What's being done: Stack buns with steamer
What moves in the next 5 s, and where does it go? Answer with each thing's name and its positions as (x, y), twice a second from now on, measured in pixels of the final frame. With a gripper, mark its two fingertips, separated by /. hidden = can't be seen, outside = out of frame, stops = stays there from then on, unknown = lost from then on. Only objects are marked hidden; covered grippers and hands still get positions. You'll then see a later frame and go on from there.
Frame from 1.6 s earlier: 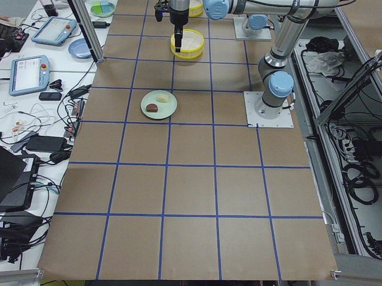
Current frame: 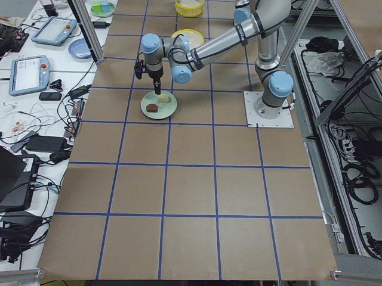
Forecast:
pale cream bun: (162, 98) (162, 98) (161, 98) (160, 94) (159, 73) (163, 58) (175, 51) (186, 44) hidden hidden hidden
yellow steamer tier: (190, 6) (187, 5) (185, 4) (183, 3) (182, 5) (181, 8) (182, 10) (183, 12) hidden hidden hidden
left gripper: (158, 95)/(158, 91) (158, 96)/(158, 93) (158, 98)/(158, 95) (158, 95)/(158, 92) (158, 74)/(158, 71) (163, 59)/(163, 56) (174, 52)/(175, 49) (185, 45)/(186, 42) (188, 43)/(189, 41) (186, 45)/(187, 42) (184, 47)/(185, 44)

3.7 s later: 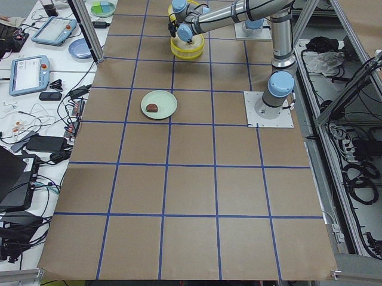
brown bun: (152, 108) (152, 108) (152, 108) (152, 108) (152, 108) (152, 108) (152, 108) (152, 108) (152, 108) (148, 102) (149, 87)
yellow steamer tier: (184, 12) hidden hidden hidden hidden (184, 30) (184, 32) (184, 34) stops
left gripper: (189, 42)/(190, 40) (187, 44)/(188, 41) (185, 46)/(186, 43) (181, 50)/(182, 47) (165, 68)/(165, 64) (152, 85)/(152, 81) (151, 97)/(152, 93) (151, 110)/(152, 104) (151, 110)/(152, 106) (148, 104)/(148, 101) (149, 89)/(150, 86)

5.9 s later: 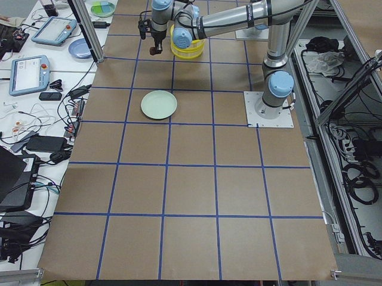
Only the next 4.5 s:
brown bun: (155, 51) (170, 34) hidden hidden hidden hidden hidden (193, 29) stops
left gripper: (158, 52)/(158, 49) (172, 36)/(173, 33) (180, 32)/(181, 29) (186, 31)/(187, 28) (193, 30)/(194, 27) (191, 30)/(192, 27) (182, 36)/(183, 33) (169, 47)/(170, 44) (170, 51)/(171, 48) (175, 51)/(176, 48)

